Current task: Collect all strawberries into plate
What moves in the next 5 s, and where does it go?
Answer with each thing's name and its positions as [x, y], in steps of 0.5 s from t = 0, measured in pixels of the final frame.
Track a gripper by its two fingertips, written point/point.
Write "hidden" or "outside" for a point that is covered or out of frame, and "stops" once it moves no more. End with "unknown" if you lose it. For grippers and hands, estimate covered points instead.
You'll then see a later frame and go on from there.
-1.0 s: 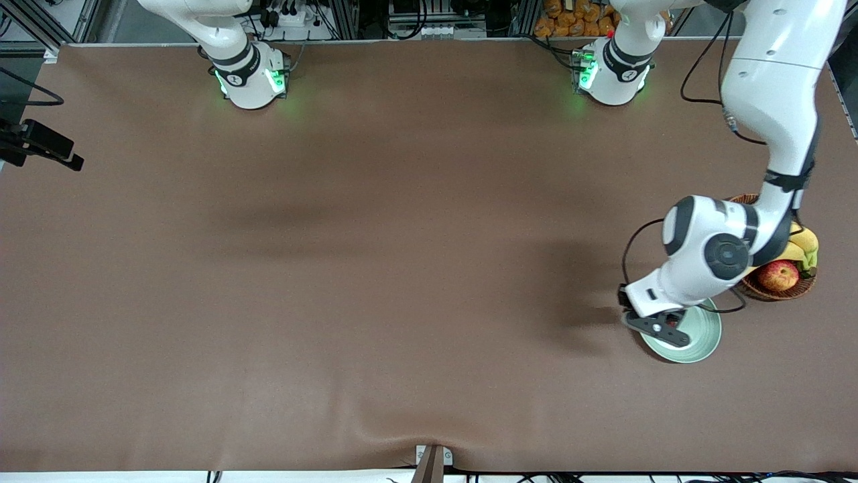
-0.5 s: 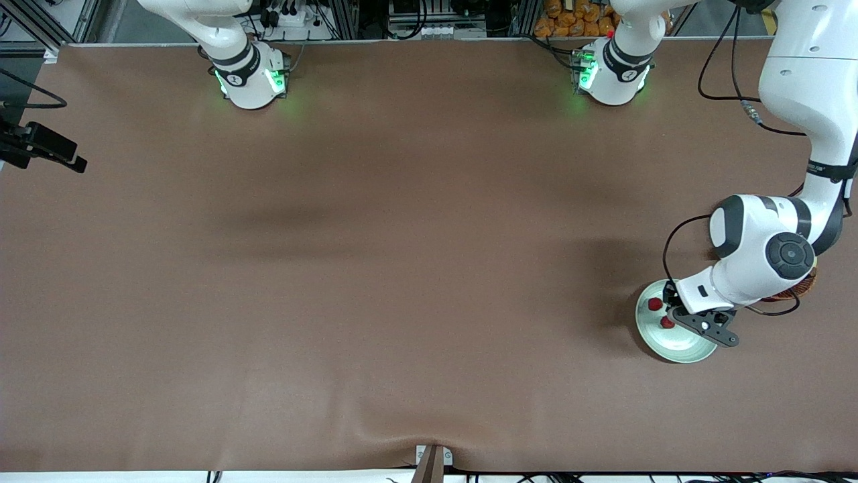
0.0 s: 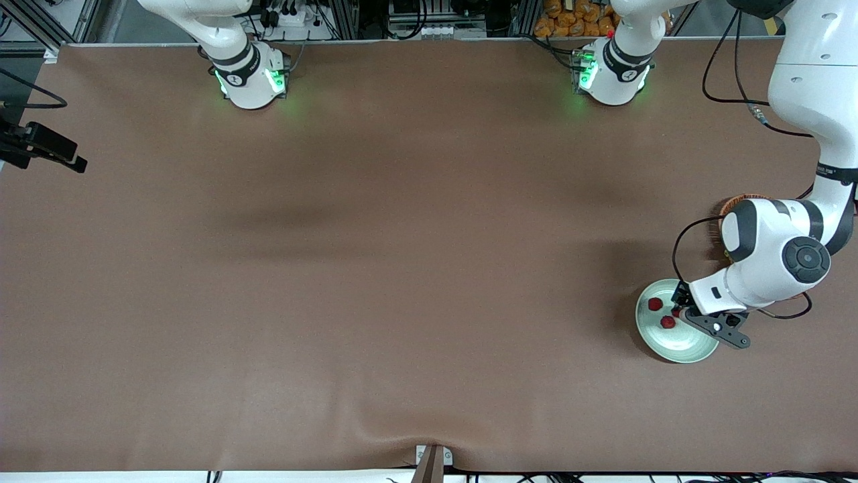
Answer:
robot's left gripper: [678, 309]/[697, 319] [675, 310]/[713, 329] [690, 324]/[731, 344] [682, 333]/[725, 355] [667, 329]/[710, 351] [673, 312]/[719, 331] [704, 269]/[757, 286] [732, 200]/[789, 216] [762, 163]/[827, 169] [757, 182]/[820, 183] [751, 192]/[810, 192]

